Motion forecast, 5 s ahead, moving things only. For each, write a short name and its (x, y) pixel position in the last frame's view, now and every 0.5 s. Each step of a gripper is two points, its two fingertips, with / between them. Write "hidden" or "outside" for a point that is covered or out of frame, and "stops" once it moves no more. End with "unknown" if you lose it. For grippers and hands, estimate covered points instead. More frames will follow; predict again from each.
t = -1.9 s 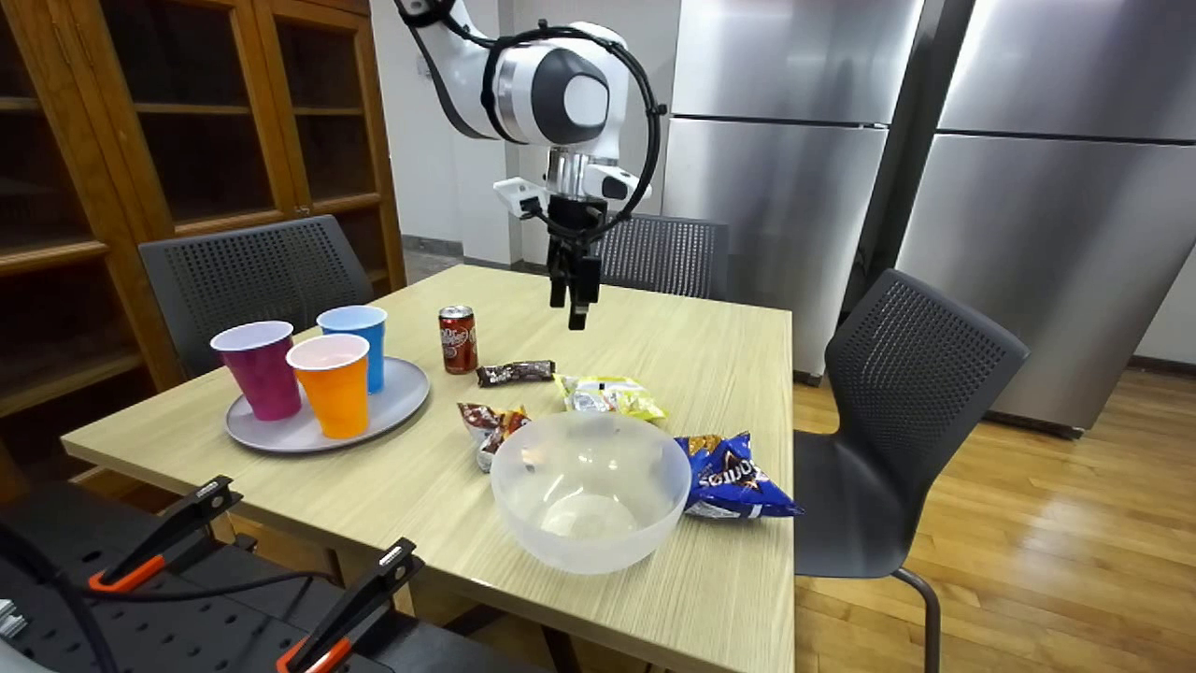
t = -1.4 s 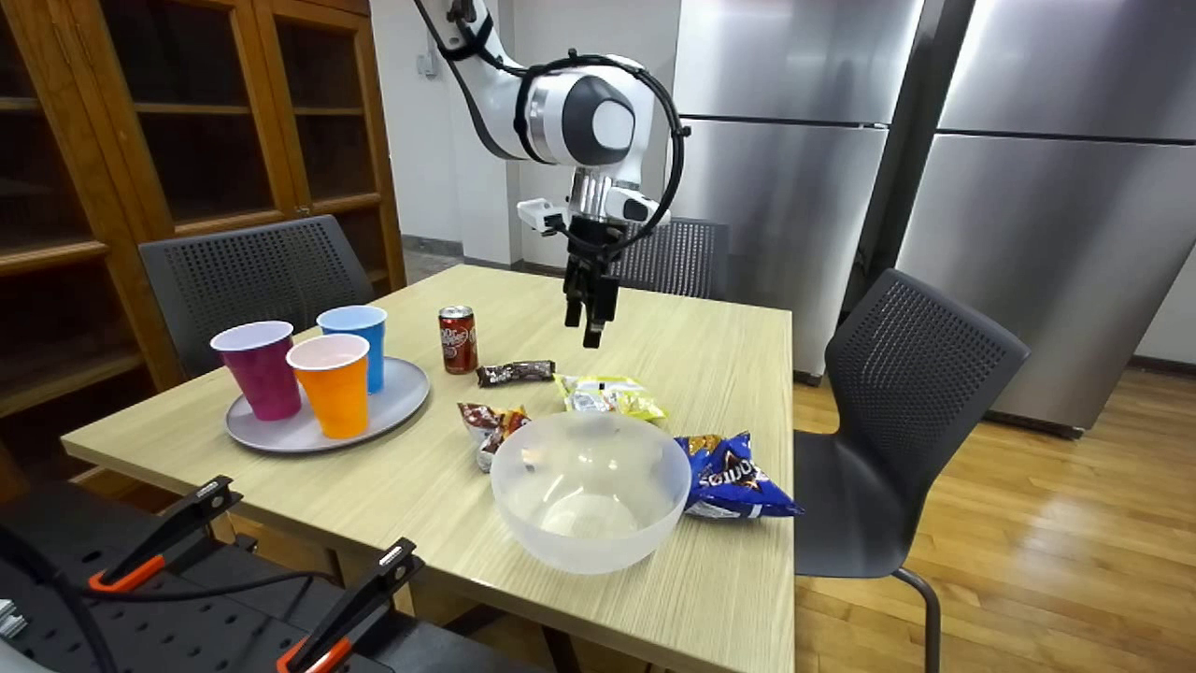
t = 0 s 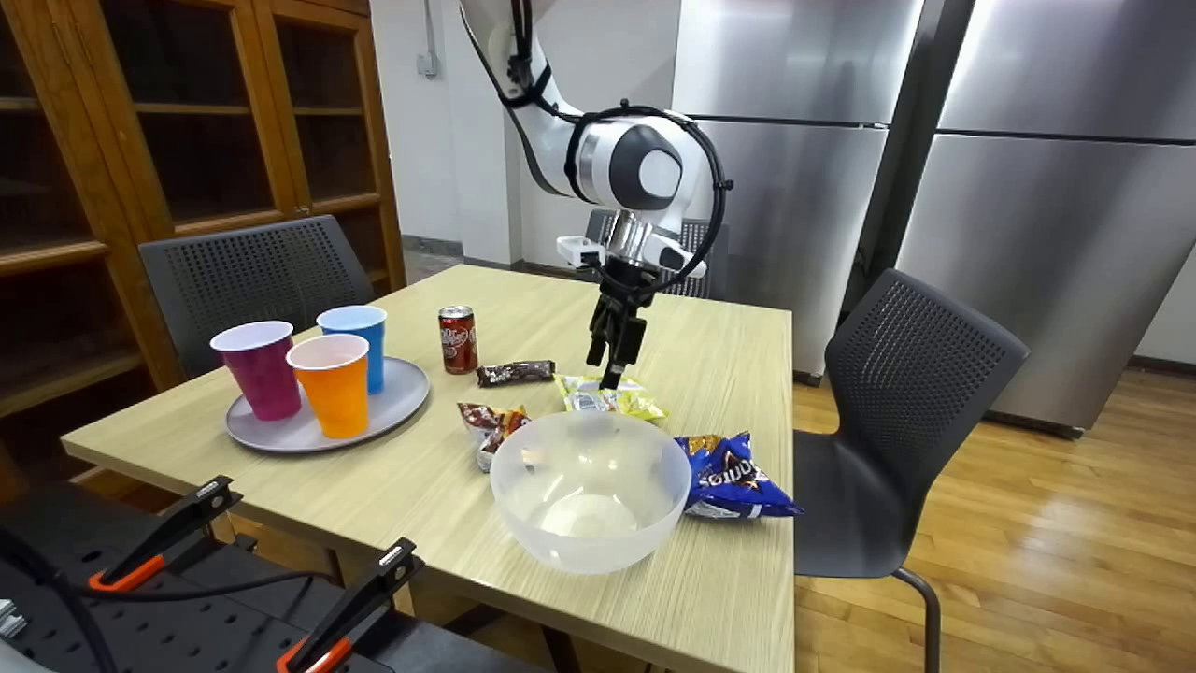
yellow snack bag: (609, 400) (609, 400) (610, 400) (611, 399) (608, 379) (604, 359) (601, 343) (595, 350) (593, 362) (590, 376) (587, 397)
gripper: (610, 390)/(592, 368) (611, 395)/(594, 374) (602, 395)/(595, 386) (599, 390)/(599, 389) (594, 378)/(594, 378) (596, 344)/(596, 344) (588, 327)/(588, 327) (580, 333)/(579, 333) (575, 343)/(575, 342) (571, 355)/(571, 354) (566, 374)/(566, 374)

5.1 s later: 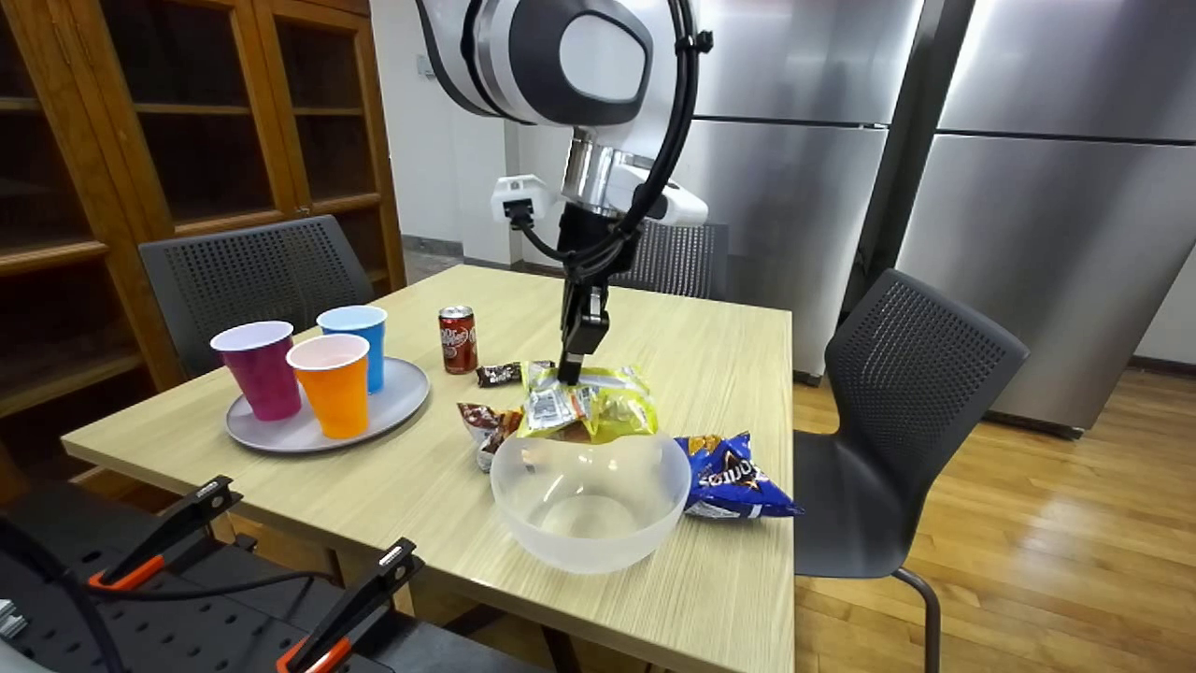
yellow snack bag: (587, 404) (587, 439) (589, 456) (590, 472) stops
gripper: (568, 381)/(567, 381) (569, 411)/(569, 410) (570, 440)/(570, 439) (576, 447)/(576, 447) (578, 444)/(576, 438) (589, 438)/(577, 413) (613, 417)/(593, 383) (630, 401)/(610, 367) (630, 401)/(609, 368) (625, 396)/(613, 359) (641, 386)/(638, 347)

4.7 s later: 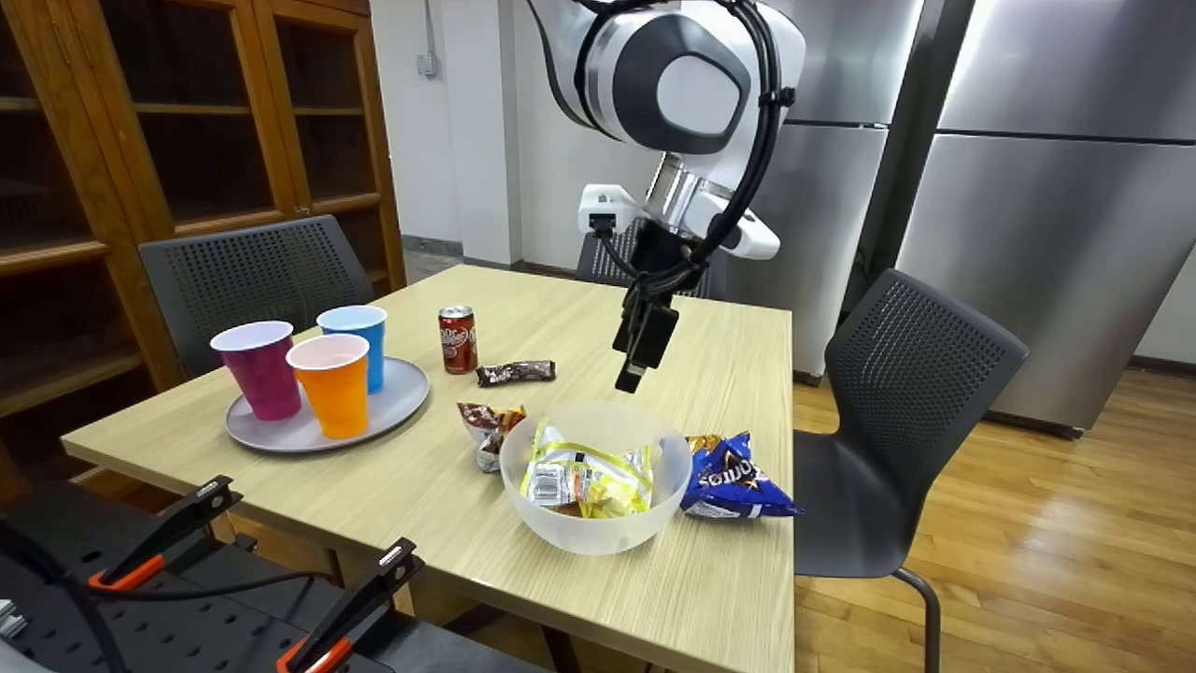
blue Doritos bag: (727, 479) (727, 479) (727, 479) (727, 479) (727, 479) (727, 479) (727, 479) (727, 479) (732, 470) (734, 452) (736, 433)
gripper: (627, 392)/(618, 354) (651, 384)/(651, 343) (687, 392)/(694, 351) (708, 411)/(720, 369) (719, 435)/(733, 393) (719, 458)/(736, 415) (719, 467)/(736, 425) (723, 466)/(732, 440) (731, 451)/(731, 450) (734, 446)/(734, 446) (737, 418)/(737, 418)

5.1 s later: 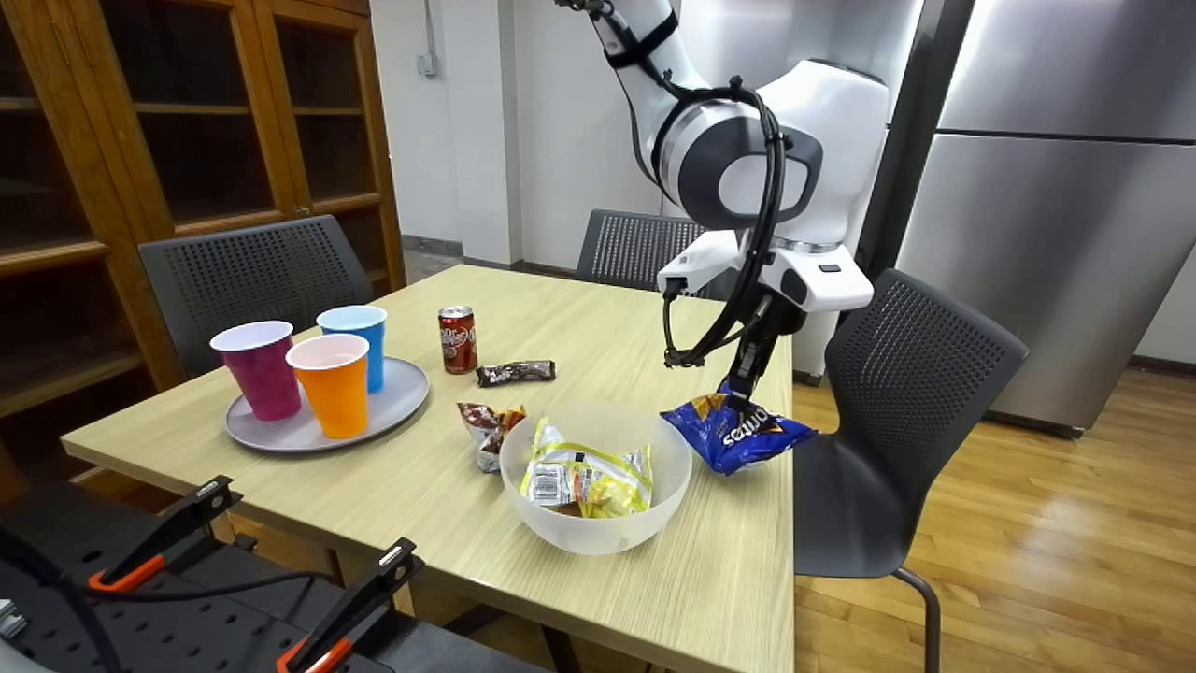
blue Doritos bag: (736, 430) (736, 389) (733, 357) (697, 367) (663, 379) (629, 401) (615, 413) (614, 422) stops
gripper: (737, 413)/(738, 413) (740, 371)/(740, 371) (734, 340)/(734, 339) (702, 340)/(702, 339) (665, 356)/(665, 356) (630, 377)/(630, 377) (616, 392)/(616, 391) (616, 399)/(616, 399) (619, 406)/(619, 405) (618, 414)/(622, 398) (621, 414)/(629, 370)

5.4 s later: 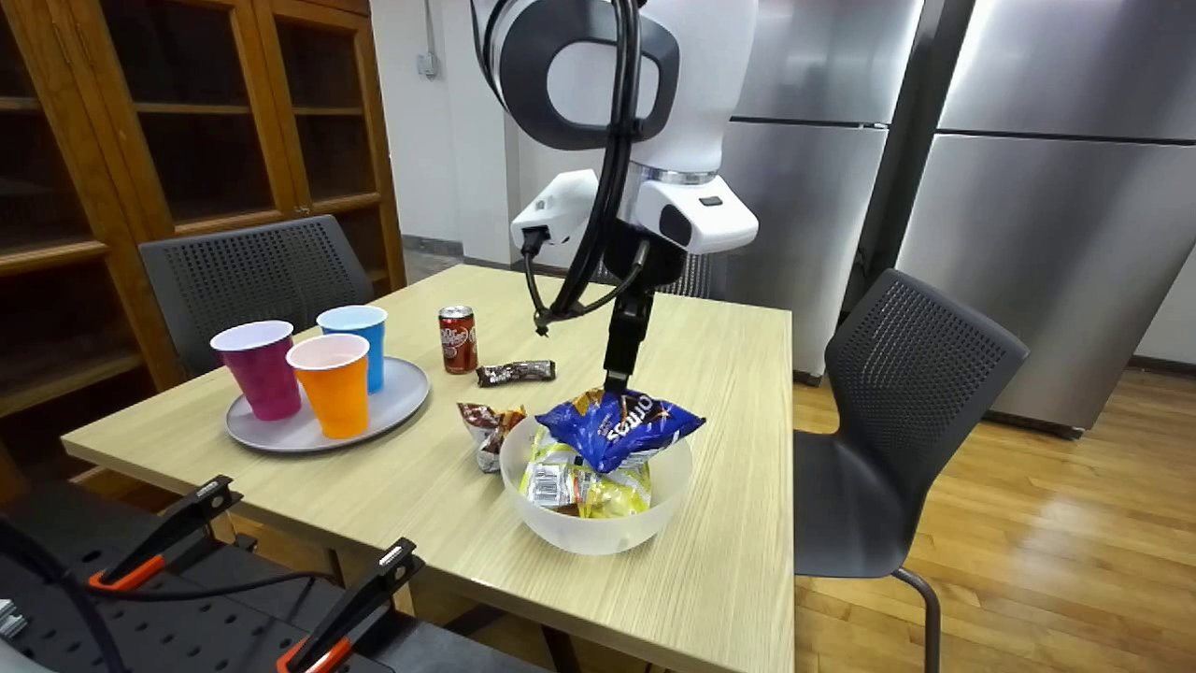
gripper: (618, 392)/(625, 344) (586, 376)/(586, 332) (553, 371)/(544, 329) (541, 377)/(528, 335) (541, 377)/(528, 336) (527, 371)/(517, 329) (514, 375)/(503, 335) (515, 387)/(505, 347) (514, 402)/(505, 362) (513, 415)/(505, 376) (510, 422)/(502, 382)

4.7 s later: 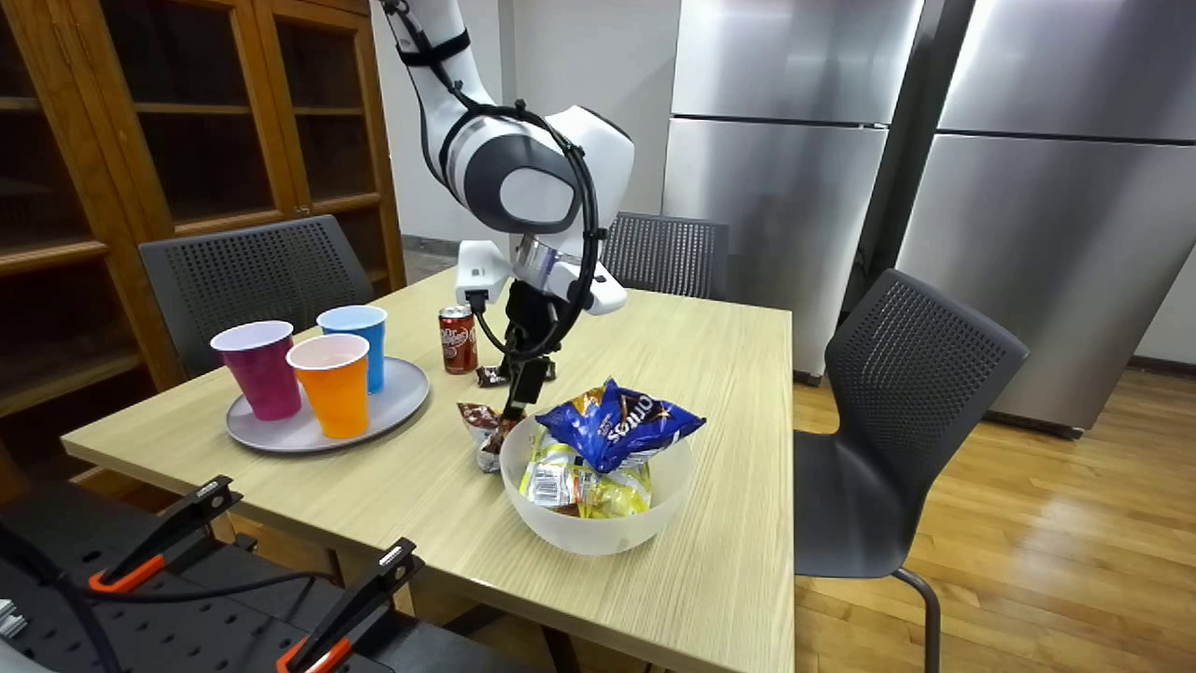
brown candy bag: (497, 436) (497, 436) (496, 436) (494, 433) (492, 425) (495, 414) (499, 393) (506, 353) (512, 324) (525, 316) (534, 318)
gripper: (512, 419)/(503, 380) (510, 423)/(503, 384) (512, 425)/(506, 386) (510, 422)/(507, 398) (510, 409)/(510, 408) (511, 407)/(510, 407) (513, 384)/(513, 384) (521, 342)/(521, 341) (526, 309)/(526, 309) (539, 302)/(539, 301) (555, 306)/(555, 305)

